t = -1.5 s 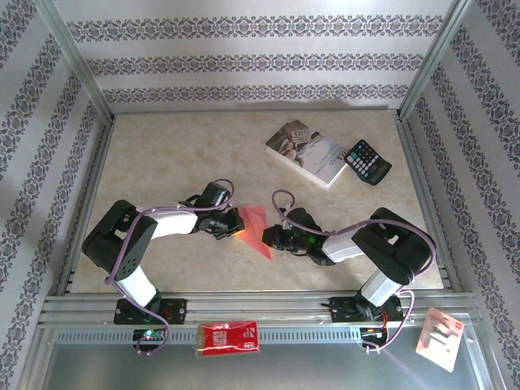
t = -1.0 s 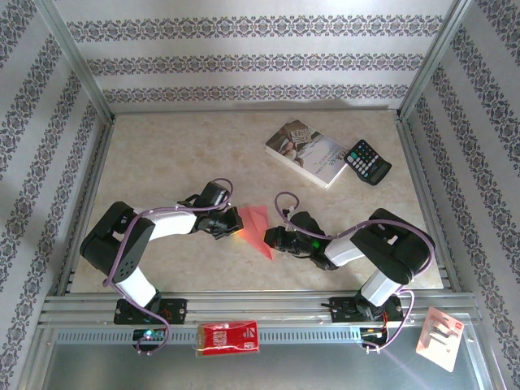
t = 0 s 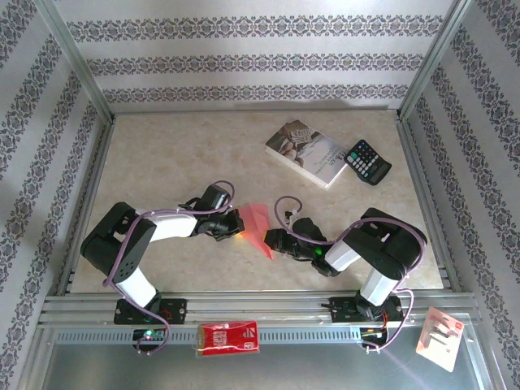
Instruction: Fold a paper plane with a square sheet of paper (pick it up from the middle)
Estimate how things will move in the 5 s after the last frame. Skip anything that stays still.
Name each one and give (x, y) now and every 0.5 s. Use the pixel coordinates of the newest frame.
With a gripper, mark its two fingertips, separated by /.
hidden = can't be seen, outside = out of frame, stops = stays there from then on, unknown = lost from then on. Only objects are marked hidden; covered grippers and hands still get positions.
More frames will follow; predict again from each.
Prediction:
robot's left gripper: (244, 230)/(244, 230) (243, 230)/(243, 230) (244, 230)/(244, 230) (242, 231)/(247, 229) (260, 226)/(261, 226) (266, 225)/(266, 224) (265, 226)/(265, 225) (262, 225)/(262, 225) stops

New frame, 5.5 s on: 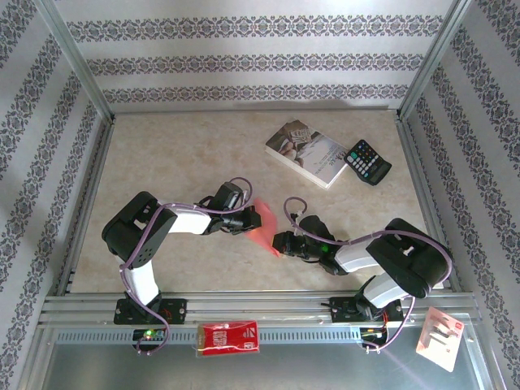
robot's right gripper: (272, 242)/(272, 242) (274, 247)/(276, 247) (277, 247)/(277, 247) (278, 248)/(280, 248) (276, 242)/(279, 242) (268, 244)/(270, 244) (270, 245)/(272, 245) (272, 247)/(274, 247) (273, 248)/(274, 248) (278, 253)/(278, 253) (273, 244)/(273, 244)

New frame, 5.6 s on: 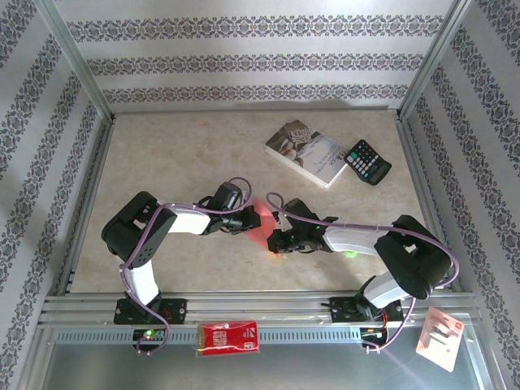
robot's right gripper: (269, 247)/(269, 247) (271, 249)/(271, 249) (273, 251)/(273, 251) (276, 257)/(276, 257) (276, 250)/(276, 250) (265, 238)/(265, 238) (268, 242)/(268, 242) (274, 251)/(275, 251) (271, 246)/(271, 246) stops

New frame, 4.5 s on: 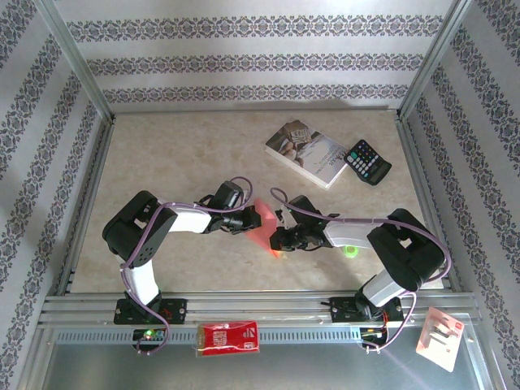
robot's left gripper: (261, 225)/(261, 225) (260, 224)/(263, 223) (262, 226)/(263, 225) (268, 234)/(268, 234) (268, 233)/(268, 233) (265, 226)/(265, 226) (260, 217)/(260, 217) (255, 204)/(255, 204) (241, 186)/(243, 185) (257, 211)/(260, 210) (258, 215)/(260, 214)
robot's right gripper: (270, 246)/(271, 246) (270, 246)/(271, 246) (270, 246)/(271, 246) (271, 246)/(271, 246) (271, 247)/(271, 247) (271, 247)/(271, 247) (271, 247)/(271, 247) (271, 247)/(271, 247) (271, 247)/(271, 247) (275, 232)/(280, 232) (272, 235)/(277, 235)

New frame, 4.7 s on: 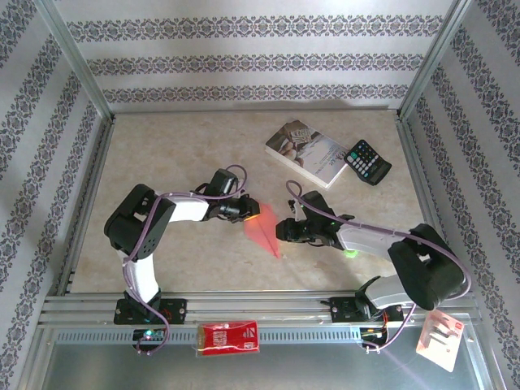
red folded paper: (262, 226) (262, 226) (285, 205) (297, 200) (276, 219) (274, 222) stops
robot's left gripper: (258, 214)/(260, 213) (258, 215)/(260, 214) (247, 187)/(253, 184) (216, 186)/(222, 181) (211, 202)/(218, 196) (261, 225)/(265, 223) (266, 219)/(269, 217) (255, 214)/(260, 213) (267, 225)/(268, 224) (261, 228)/(262, 228) (261, 228)/(262, 228)
robot's right gripper: (276, 233)/(282, 234) (273, 237)/(276, 237) (291, 219)/(292, 219) (294, 215)/(294, 215) (261, 236)/(267, 234) (284, 231)/(286, 231) (270, 241)/(271, 241) (273, 227)/(277, 228) (292, 222)/(298, 224) (288, 226)/(300, 229) (283, 227)/(293, 231)

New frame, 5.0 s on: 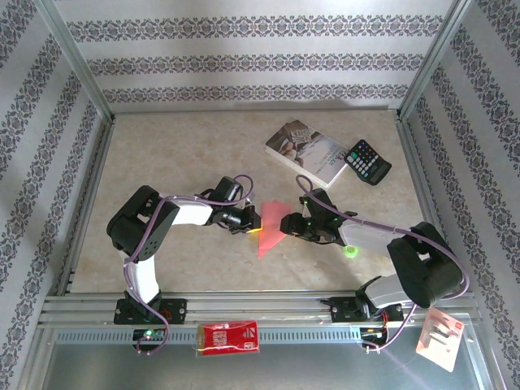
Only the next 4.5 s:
robot's left gripper: (261, 229)/(262, 228) (261, 228)/(262, 228) (261, 228)/(262, 228) (261, 228)/(262, 228) (261, 228)/(262, 228) (261, 228)/(262, 228) (257, 227)/(261, 225) (259, 227)/(269, 231) (268, 234)/(280, 245) (267, 231)/(277, 242)
robot's right gripper: (283, 227)/(294, 231) (282, 228)/(291, 231) (278, 226)/(287, 229) (275, 218)/(286, 223) (275, 216)/(285, 220) (281, 217)/(284, 218) (286, 220)/(286, 220) stops

